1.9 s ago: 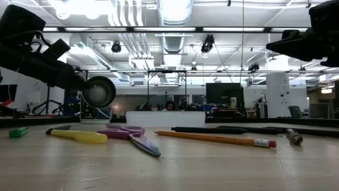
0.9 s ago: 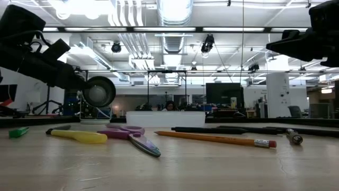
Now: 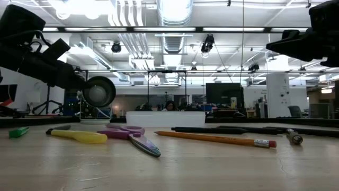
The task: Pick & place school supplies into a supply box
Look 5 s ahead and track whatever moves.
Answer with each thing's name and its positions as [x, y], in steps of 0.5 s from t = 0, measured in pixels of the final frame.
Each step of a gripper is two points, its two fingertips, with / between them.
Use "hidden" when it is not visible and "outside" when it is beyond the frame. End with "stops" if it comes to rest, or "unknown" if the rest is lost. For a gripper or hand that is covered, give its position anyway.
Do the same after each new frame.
robot's left gripper: [86, 87]/[88, 89] [87, 87]/[88, 88] [90, 87]/[91, 88] [95, 73]/[94, 73] [96, 76]/[93, 75] [102, 86]/[98, 86] [90, 85]/[81, 85] [80, 109]/[68, 109] [71, 125]/[58, 126] [69, 133]/[56, 135] [67, 137]/[58, 138]

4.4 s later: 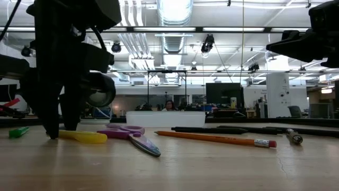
yellow utility knife: [79, 136] [82, 135] [85, 133] [93, 121] [128, 94] [151, 73] [159, 77] [168, 77] [172, 82] [177, 101] hidden
robot's left gripper: [70, 133]/[57, 135] [68, 136]/[56, 138] [63, 137]/[61, 137] [82, 120]/[80, 120] [123, 95]/[123, 96] [139, 73]/[139, 74] [149, 78]/[149, 79] [155, 81]/[155, 82] [159, 80]/[159, 81] [159, 80]/[159, 82] [159, 83]/[159, 85]

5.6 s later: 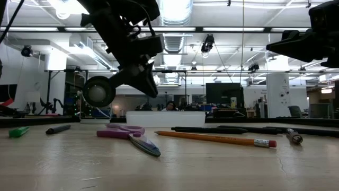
robot's left gripper: [156, 94]/[155, 96] [151, 90]/[150, 92] [147, 93]/[146, 94] [152, 97]/[150, 99] [171, 100]/[168, 102] [172, 114]/[170, 115] [167, 119]/[164, 121] [167, 121]/[163, 123] [170, 123]/[166, 124] [174, 122]/[170, 123] [175, 133]/[170, 134]

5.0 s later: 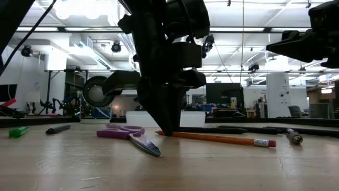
orange pencil: [217, 139] [216, 139] [216, 139] [218, 139] [218, 139] [217, 139] [217, 140] [217, 140] [216, 140] [222, 141] [228, 139]
robot's left gripper: [175, 133]/[170, 135] [173, 135]/[171, 135] [171, 133]/[171, 133] [174, 127]/[174, 127] [172, 128]/[172, 128] [174, 124]/[166, 126] [164, 126]/[155, 129] [164, 134]/[156, 137] [157, 138]/[155, 138] [158, 137]/[157, 137] [170, 126]/[170, 127]

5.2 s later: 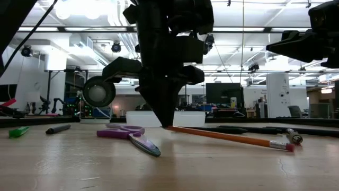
robot's left gripper: [167, 126]/[167, 126] [171, 114]/[171, 114] [171, 112]/[171, 112] [167, 113]/[167, 113] [175, 113]/[175, 113] [189, 112]/[187, 113] [206, 116]/[203, 119] [209, 123]/[205, 125] [205, 130]/[202, 133] [203, 132]/[203, 132] [197, 125]/[197, 125]

